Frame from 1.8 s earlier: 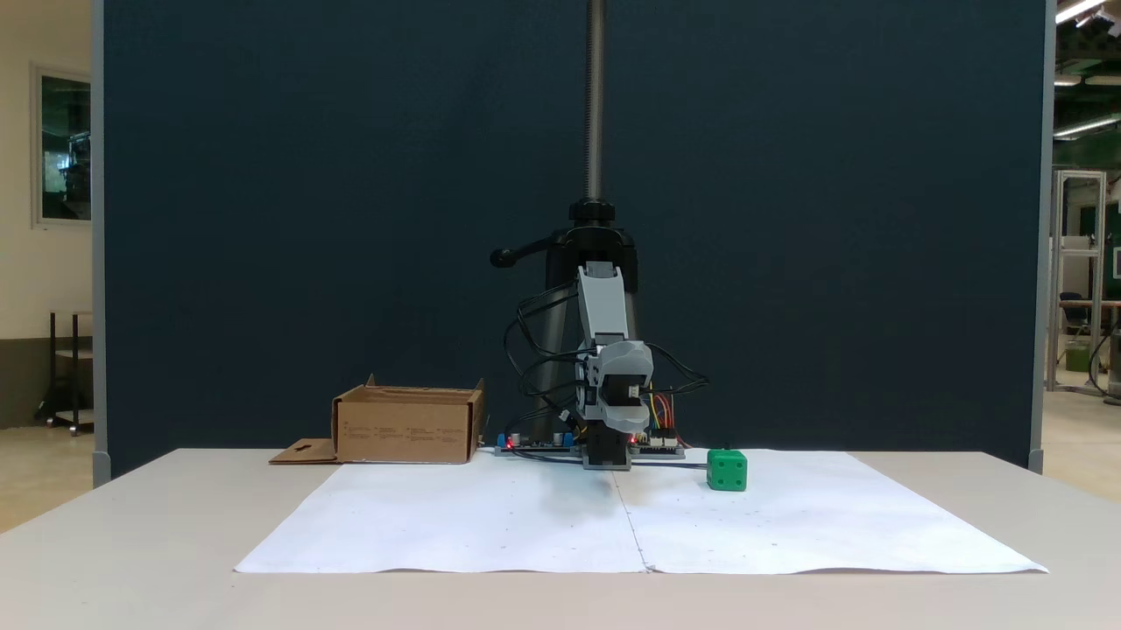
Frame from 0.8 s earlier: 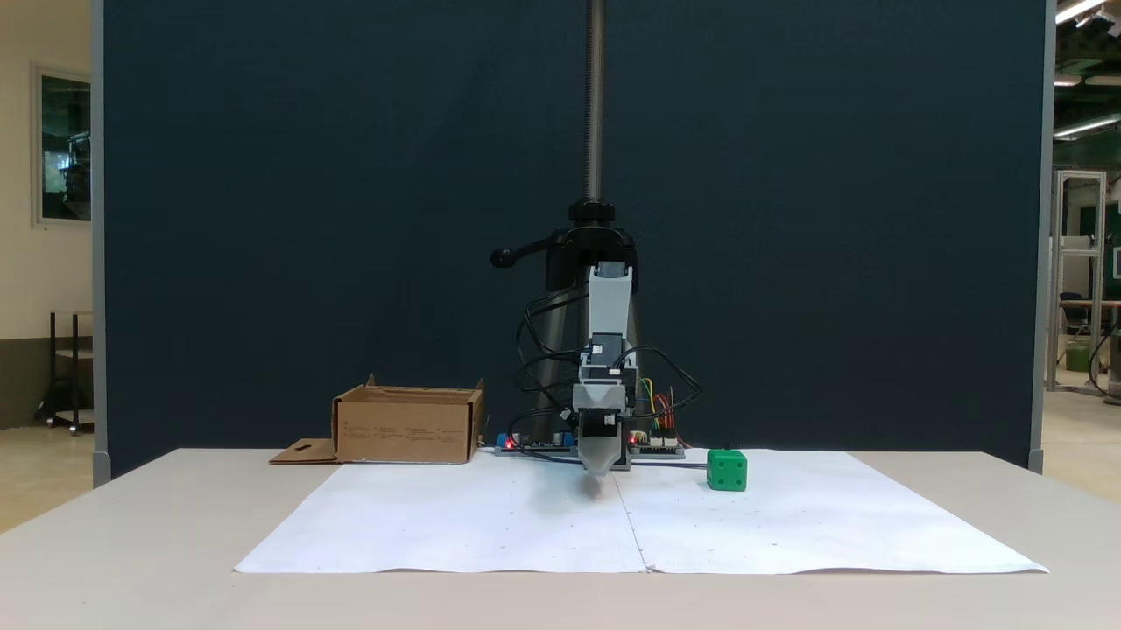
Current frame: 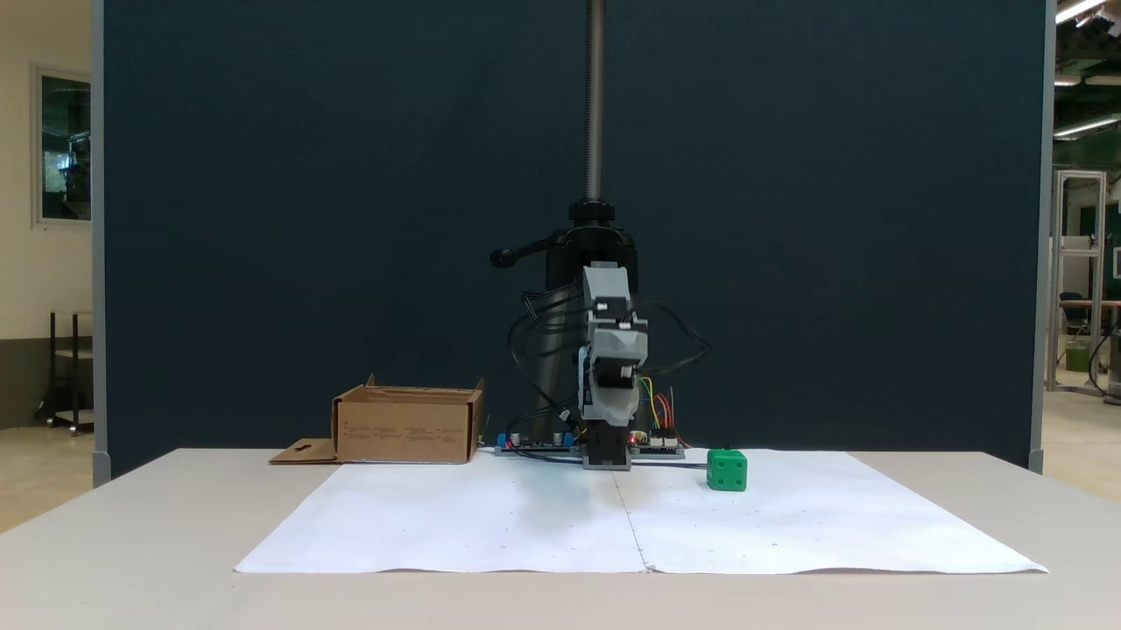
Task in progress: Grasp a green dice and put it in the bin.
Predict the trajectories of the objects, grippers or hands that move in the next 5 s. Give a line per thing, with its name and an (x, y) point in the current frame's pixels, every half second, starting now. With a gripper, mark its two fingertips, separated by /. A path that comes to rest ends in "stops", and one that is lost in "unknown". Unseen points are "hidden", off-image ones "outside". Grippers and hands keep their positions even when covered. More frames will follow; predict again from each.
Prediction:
gripper: (638, 347)/(632, 400) (694, 342)/(673, 381) (671, 373)/(662, 387) (694, 368)/(688, 379) (734, 385)/(714, 390) (743, 409)/(721, 408) (739, 426)/(717, 419) (723, 429)/(705, 419) (728, 444)/(718, 434) (730, 460)/(718, 446) (725, 470)/(713, 455)

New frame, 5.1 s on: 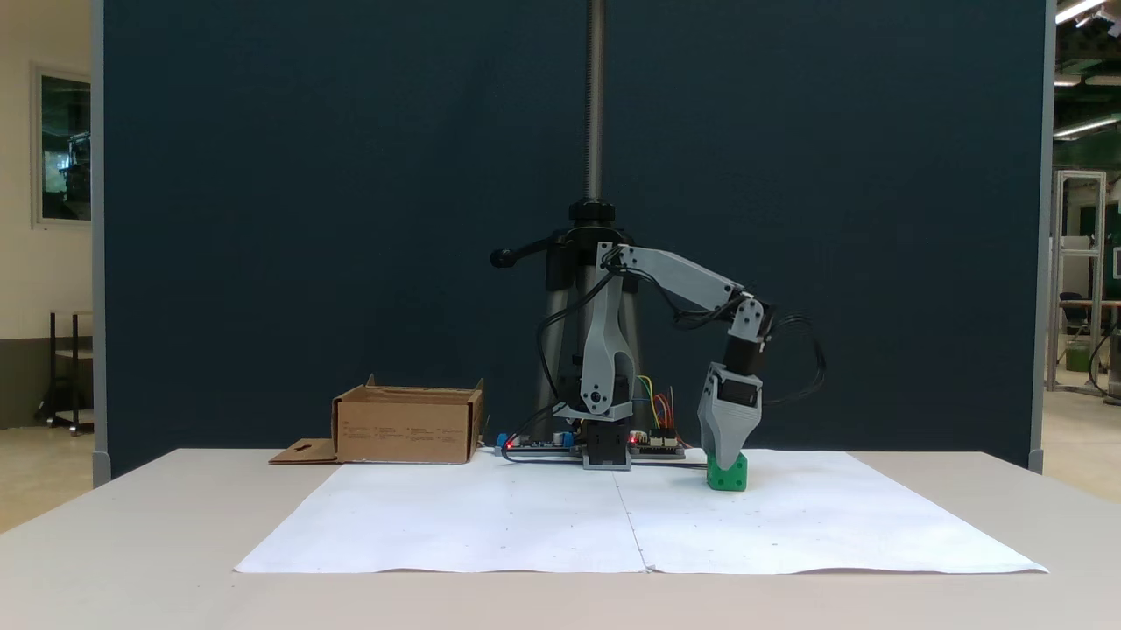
green dice: (727, 469) (727, 469) (727, 469) (727, 469) (727, 469) (727, 469) (725, 467) (725, 467) (725, 467) (722, 463) (668, 438)
gripper: (725, 473)/(713, 458) (731, 480)/(718, 464) (732, 487)/(718, 471) (720, 494)/(708, 475) (716, 492)/(707, 478) (720, 493)/(709, 477) (731, 492)/(718, 477) (731, 492)/(721, 480) (727, 493)/(717, 481) (723, 488)/(716, 480) (689, 465)/(695, 460)

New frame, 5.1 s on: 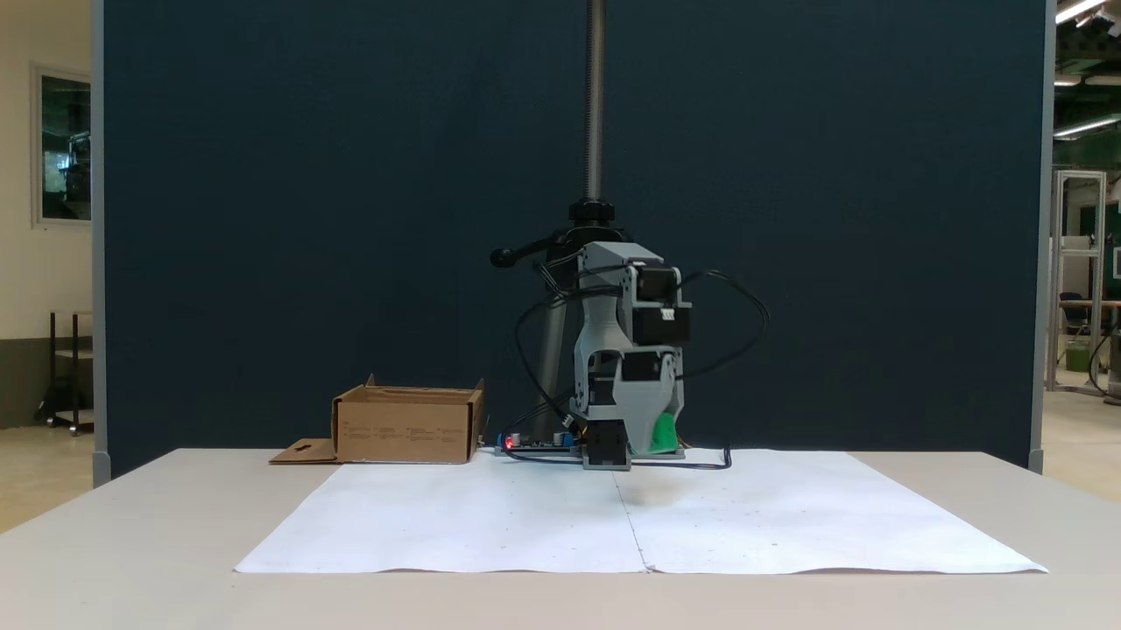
green dice: (655, 432) (522, 383) (434, 306) (406, 348) hidden hidden hidden hidden hidden hidden hidden
gripper: (657, 456)/(668, 454) (499, 394)/(521, 404) (404, 304)/(424, 324) (380, 356)/(400, 369) (387, 375)/(407, 386) (379, 391)/(409, 405) (343, 331)/(381, 362) (394, 242)/(419, 294) (564, 241)/(567, 300) (600, 288)/(597, 347) (619, 346)/(615, 403)

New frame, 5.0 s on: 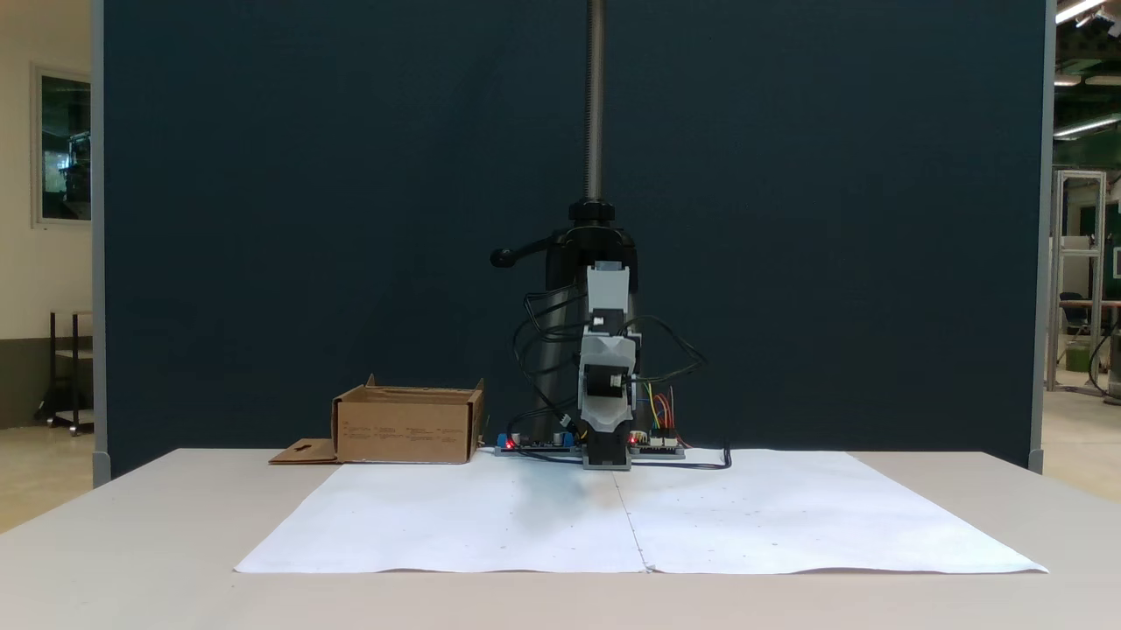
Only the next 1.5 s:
gripper: (619, 346)/(615, 403) (618, 353)/(614, 410) (617, 303)/(613, 360) (610, 303)/(607, 361)

